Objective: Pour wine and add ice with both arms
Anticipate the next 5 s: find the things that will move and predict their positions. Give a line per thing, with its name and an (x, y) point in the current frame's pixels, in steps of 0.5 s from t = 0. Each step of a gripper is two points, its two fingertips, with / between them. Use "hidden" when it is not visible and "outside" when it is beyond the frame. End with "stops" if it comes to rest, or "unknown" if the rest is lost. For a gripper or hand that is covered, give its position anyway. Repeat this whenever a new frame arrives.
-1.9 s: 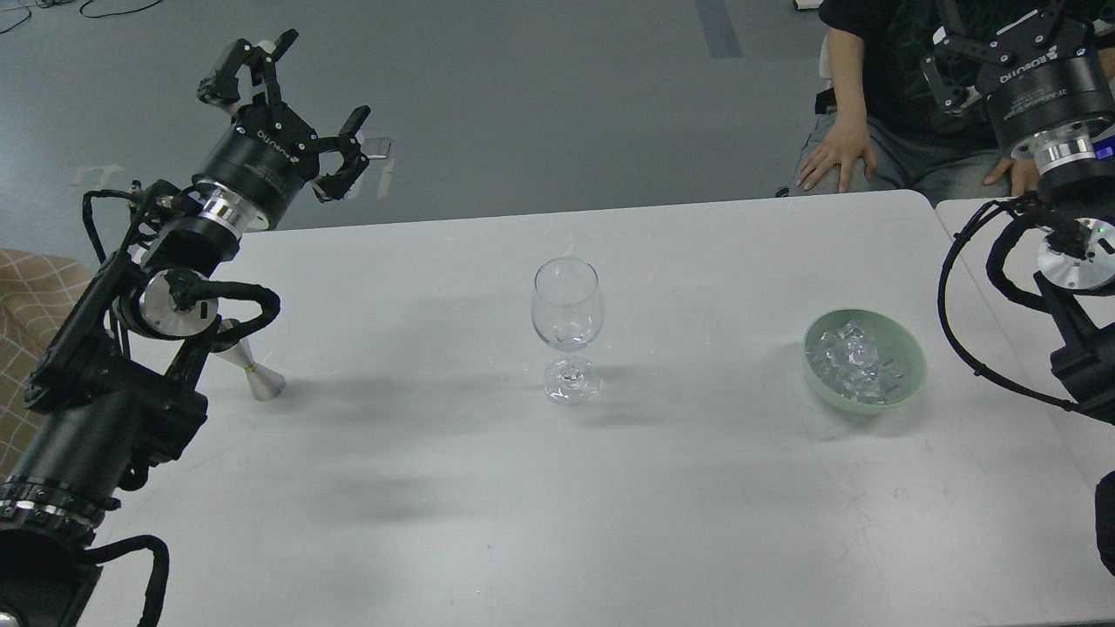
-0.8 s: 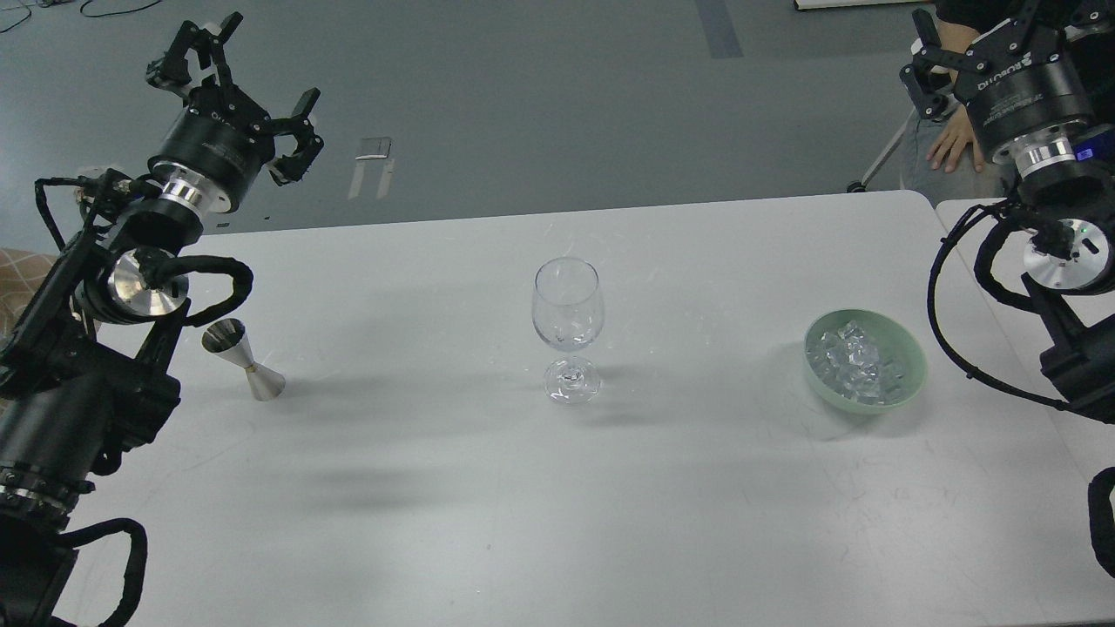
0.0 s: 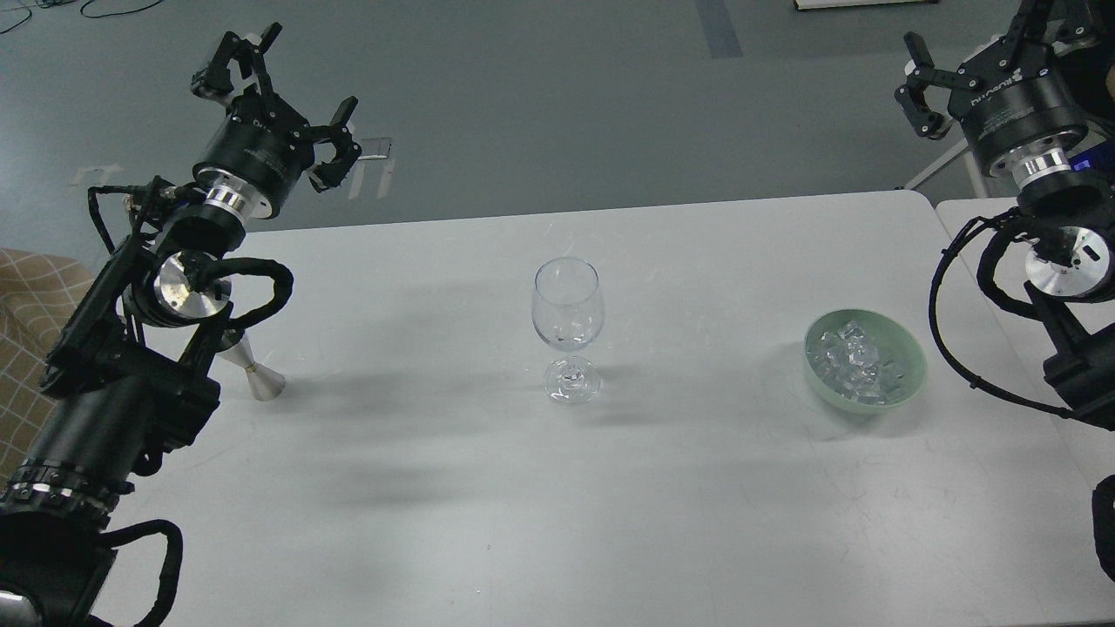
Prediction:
robot's left gripper: (277, 29)/(348, 96) (285, 32)/(356, 98) (283, 33)/(357, 96) (287, 36)/(362, 97) (271, 56)/(348, 112) (192, 102)/(285, 146) (90, 286)/(192, 299) (118, 364)/(213, 365) (170, 390)/(256, 392) (202, 382)/(282, 385) (207, 371)/(285, 375)
robot's right gripper: outside/(914, 37) outside/(896, 64) outside/(890, 70) (968, 21)/(887, 89) (967, 22)/(887, 90) (953, 26)/(873, 93) (943, 34)/(866, 101) (940, 37)/(864, 104) (940, 48)/(864, 114) (934, 53)/(860, 117) (930, 55)/(857, 119)

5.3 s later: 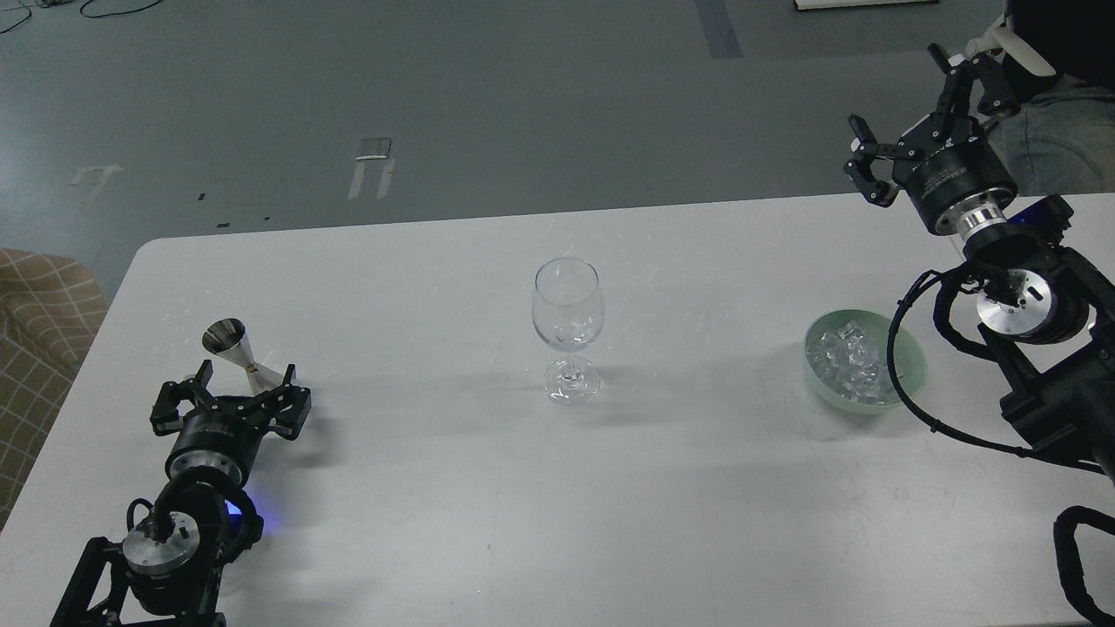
steel jigger: (246, 361) (246, 361) (246, 361) (246, 361) (246, 361) (246, 361) (246, 360) (247, 356) (247, 345) (258, 310) (291, 276)
robot's left gripper: (209, 364)/(287, 367) (203, 346)/(280, 350) (214, 342)/(274, 345) (210, 347)/(264, 348) (214, 341)/(267, 343) (223, 340)/(268, 342) (232, 344)/(264, 345) (252, 341)/(265, 342) (245, 329)/(256, 329) (260, 297)/(266, 297) (301, 255)/(307, 256)

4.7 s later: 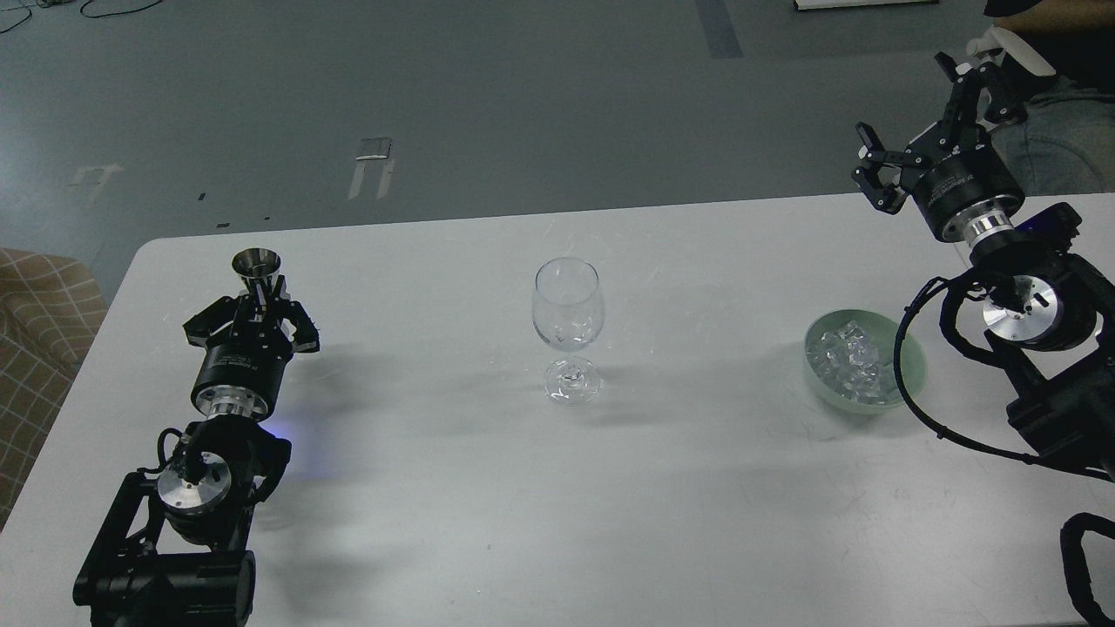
steel jigger: (263, 293) (317, 260) (360, 247) (406, 259) (429, 262) (457, 257) (472, 252) (486, 246) (493, 245) stops
robot's left gripper: (272, 273)/(278, 273) (329, 241)/(334, 243) (377, 230)/(382, 232) (425, 234)/(429, 237) (450, 238)/(454, 241) (474, 227)/(478, 230) (489, 230)/(492, 233) (499, 222)/(502, 226) stops

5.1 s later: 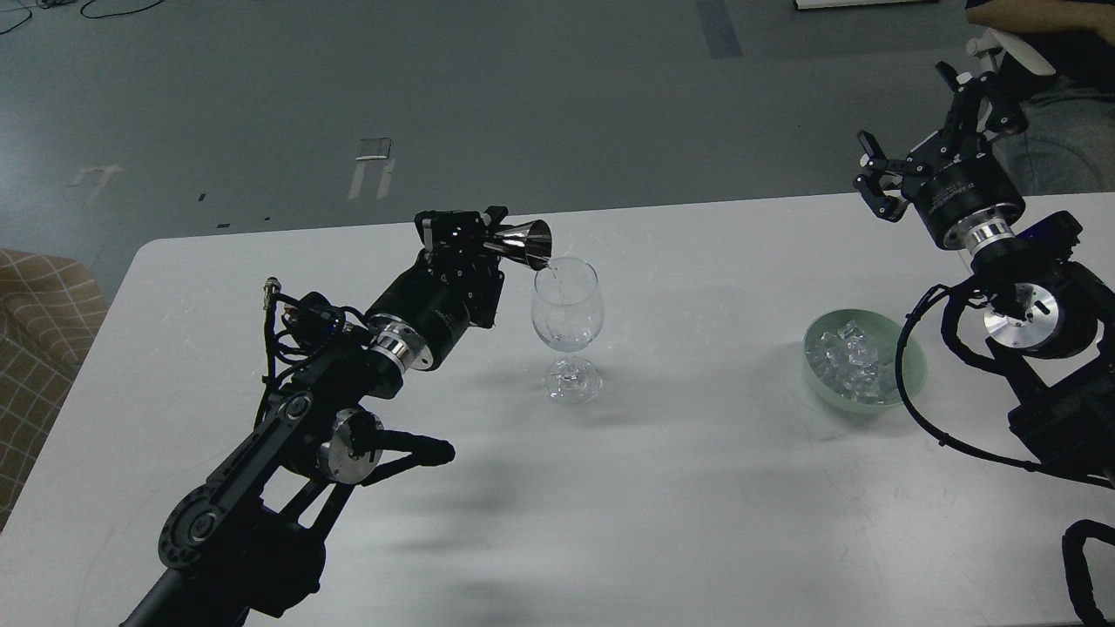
steel jigger: (495, 239) (498, 226) (510, 221) (472, 199) (434, 177) (319, 205) (295, 291) (298, 332) (296, 344) (299, 350) (299, 353)
robot's left gripper: (502, 213)/(504, 217) (504, 197)/(506, 202) (528, 189)/(527, 193) (518, 166)/(517, 172) (447, 142)/(454, 151) (312, 207)/(325, 210) (296, 279)/(310, 282) (294, 317)/(312, 320) (286, 317)/(315, 322) (286, 320)/(319, 325) (280, 320)/(327, 329)

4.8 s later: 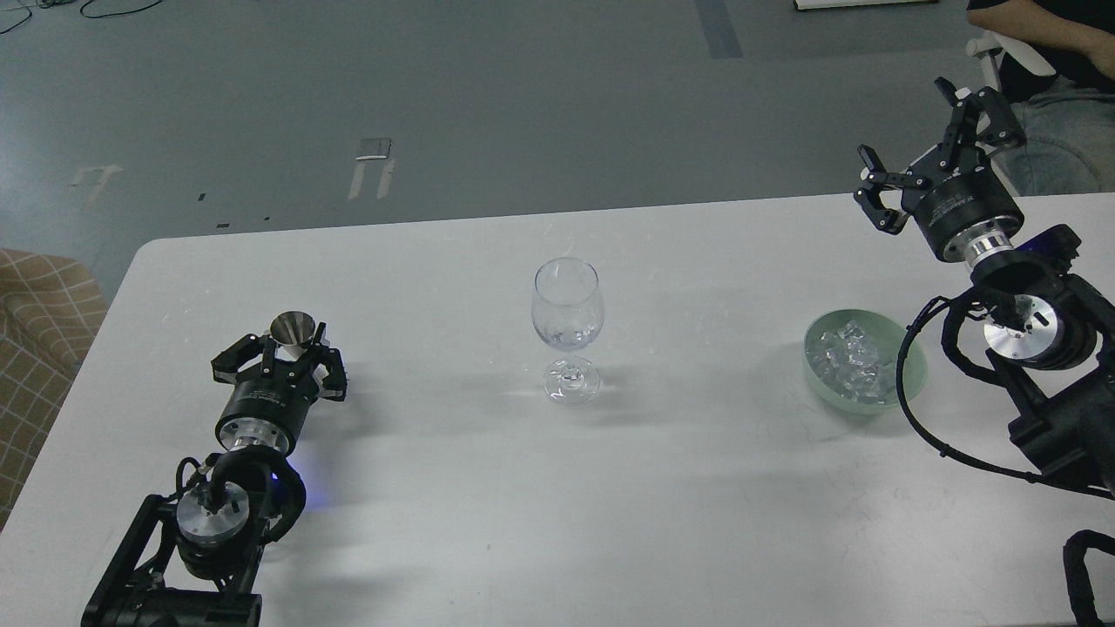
robot's left gripper: (279, 320)/(324, 328) (272, 322)/(337, 334) (265, 325)/(338, 339) (251, 325)/(326, 340) (247, 343)/(321, 358) (211, 368)/(290, 382) (63, 375)/(159, 386) outside/(86, 262) (96, 94)/(174, 158) (204, 84)/(238, 149) (199, 55)/(263, 116)
robot's right gripper: (938, 89)/(866, 149) (939, 87)/(867, 148) (937, 89)/(865, 149) (937, 88)/(866, 149) (939, 88)/(866, 148) (941, 87)/(868, 148) (963, 91)/(890, 152) (970, 87)/(896, 150) (975, 86)/(900, 149) (974, 86)/(900, 149) (997, 87)/(940, 159)

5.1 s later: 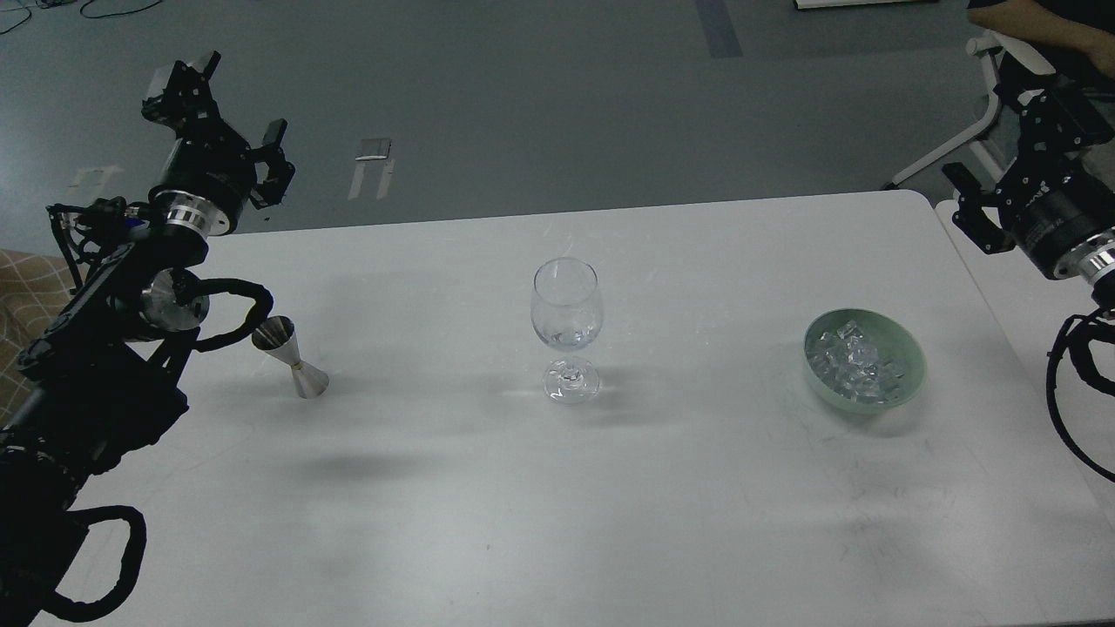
robot's left gripper: (227, 56)/(290, 117) (272, 56)/(333, 117) (298, 46)/(358, 108) (316, 55)/(375, 115) (321, 58)/(379, 119) stops
robot's right gripper: (1009, 103)/(969, 177) (1034, 163)/(1072, 203) (982, 277)/(1048, 271) (903, 361)/(963, 333) (851, 358)/(907, 336) (854, 367)/(897, 351) (844, 369)/(887, 355) (839, 365)/(880, 352) (845, 363)/(878, 353) (850, 362)/(876, 354) (848, 360)/(868, 354)

